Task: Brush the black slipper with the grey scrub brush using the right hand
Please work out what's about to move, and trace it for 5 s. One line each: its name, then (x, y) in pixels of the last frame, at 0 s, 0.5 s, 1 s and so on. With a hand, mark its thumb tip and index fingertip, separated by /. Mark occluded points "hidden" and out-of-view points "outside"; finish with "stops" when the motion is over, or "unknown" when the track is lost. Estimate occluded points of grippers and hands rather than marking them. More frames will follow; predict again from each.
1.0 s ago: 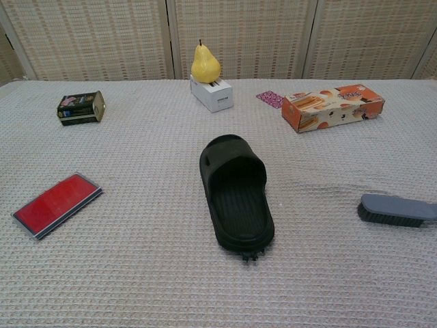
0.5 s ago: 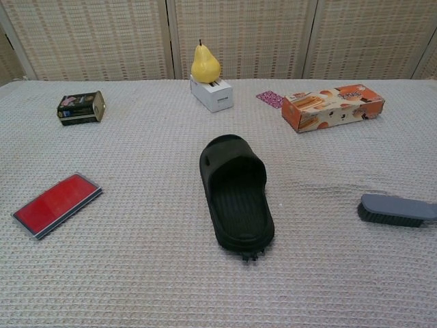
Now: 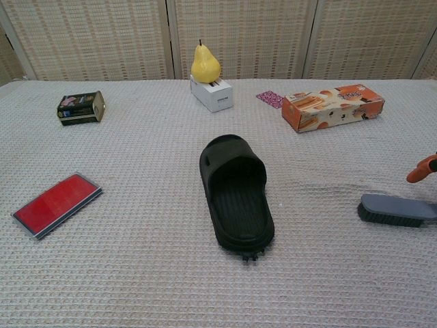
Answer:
grey scrub brush: (410, 211) (411, 212) (406, 207) (401, 186) (387, 154) (340, 138) (301, 132) (268, 135) (260, 137) (283, 135) (262, 137)
right robot hand: (436, 222)/(410, 180) (425, 228)/(405, 197) (414, 222)/(401, 196) (408, 201)/(396, 175) (395, 168)/(381, 142) (346, 148)/(334, 126) (301, 142)/(292, 122) (266, 146)/(260, 127) (259, 147)/(253, 128) (281, 145)/(277, 127) (261, 148)/(256, 131)

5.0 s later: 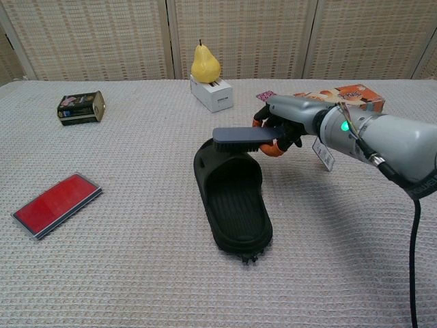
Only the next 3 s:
grey scrub brush: (262, 137) (291, 135) (268, 138) (294, 144) (347, 148) (354, 177) (357, 183)
right robot hand: (261, 148)/(256, 131) (290, 146)/(285, 126) (267, 150)/(262, 132) (294, 157)/(286, 138) (350, 161)/(340, 140) (357, 190)/(347, 170) (381, 194)/(347, 143)

